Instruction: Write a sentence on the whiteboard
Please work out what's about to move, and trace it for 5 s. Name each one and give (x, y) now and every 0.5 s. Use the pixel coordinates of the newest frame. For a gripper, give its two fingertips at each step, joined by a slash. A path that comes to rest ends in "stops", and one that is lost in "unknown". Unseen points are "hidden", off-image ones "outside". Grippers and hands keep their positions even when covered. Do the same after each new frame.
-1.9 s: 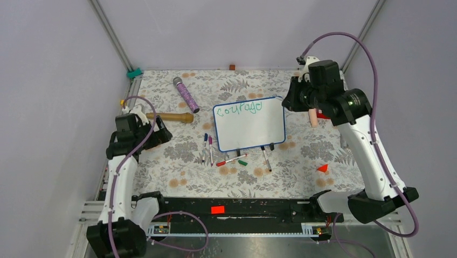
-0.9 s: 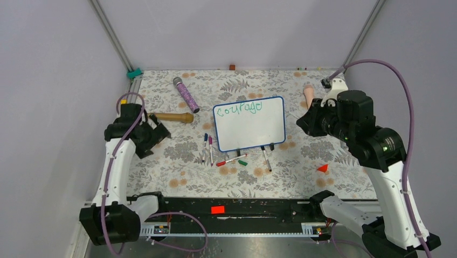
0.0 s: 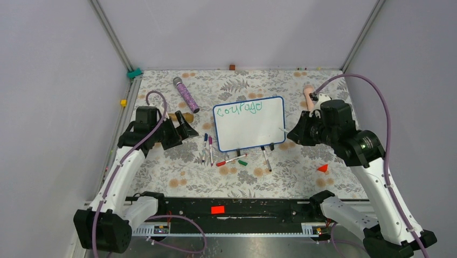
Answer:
green whiteboard marker: (290, 133) (284, 129) (277, 123) (274, 115) (273, 110) hidden hidden hidden hidden hidden hidden
robot's left gripper: (182, 142)/(197, 134) (191, 135)/(204, 131) (208, 132)/(217, 130) (216, 123)/(221, 123) (218, 124)/(221, 124) (219, 126)/(220, 126) stops
robot's right gripper: (288, 135)/(290, 135) (282, 130)/(284, 130) (275, 123)/(276, 123) (271, 115)/(272, 115) (269, 111)/(270, 111) (264, 113)/(266, 113) (264, 111)/(266, 111) (262, 111)/(264, 110) stops

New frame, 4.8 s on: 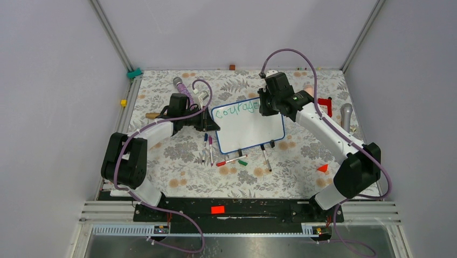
blue-framed whiteboard: (248, 124) (248, 124) (248, 124) (248, 124) (248, 124) (248, 124) (249, 118) stops
green whiteboard marker: hidden hidden hidden hidden hidden hidden (277, 98) (284, 96) (281, 87) (277, 76) (269, 80)
robot's left gripper: (218, 128)/(219, 128) (218, 128)/(219, 128) (218, 128)/(219, 128) (218, 128)/(219, 128) (218, 128)/(219, 128) (218, 128)/(219, 128) (220, 122)/(220, 122) (222, 119)/(222, 119) (221, 124)/(221, 125) (216, 125)/(222, 127) (215, 129)/(218, 129)
robot's right gripper: (261, 111)/(262, 110) (261, 110)/(263, 110) (259, 110)/(261, 110) (261, 108)/(263, 108) (261, 107)/(263, 107) (260, 106)/(262, 106) (273, 98)/(275, 97) (282, 99)/(284, 99) (284, 82)/(286, 83) (278, 76)/(279, 77) (266, 79)/(267, 80)

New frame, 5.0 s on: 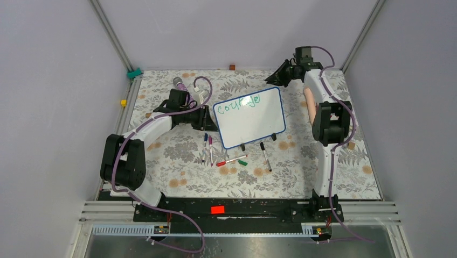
green whiteboard marker: (268, 81) (270, 90) (283, 84) (301, 85) (294, 106) (289, 111) (281, 113) (276, 114) (276, 113) hidden hidden
robot's left gripper: (216, 128)/(218, 129) (217, 126)/(218, 127) (213, 124)/(219, 126) (200, 127)/(214, 129) (180, 123)/(196, 118) (167, 127)/(183, 117) (175, 123)/(190, 111) (185, 115)/(198, 105) (192, 109)/(203, 100) (206, 105)/(217, 95) (211, 108)/(222, 98)
robot's right gripper: (266, 81)/(266, 82) (267, 91)/(268, 92) (281, 85)/(282, 86) (298, 85)/(300, 86) (294, 105)/(296, 106) (287, 112)/(289, 112) (282, 117)/(284, 117) (273, 116)/(275, 116) (275, 115)/(277, 115) (263, 114)/(265, 114) (248, 117)/(250, 117)

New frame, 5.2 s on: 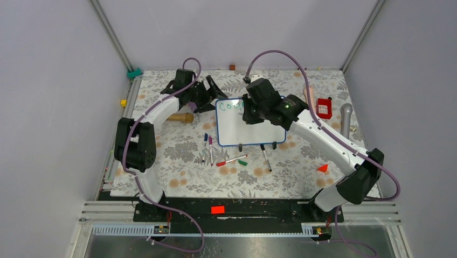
robot's right gripper: (244, 118)/(246, 117) (241, 120)/(243, 119) (235, 120)/(237, 120) (234, 122)/(236, 121) (234, 121)/(235, 120) (234, 120)/(236, 120) (236, 120)/(238, 119) stops

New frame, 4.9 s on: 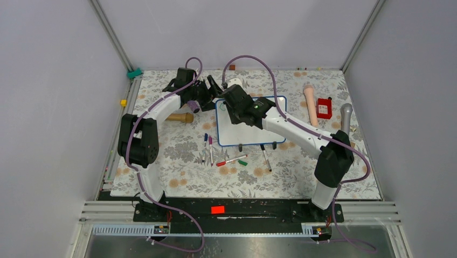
robot's right gripper: (235, 116)/(236, 116) (236, 122)/(238, 121) (237, 125)/(239, 124) (239, 123)/(241, 123) (240, 119)/(242, 118) stops

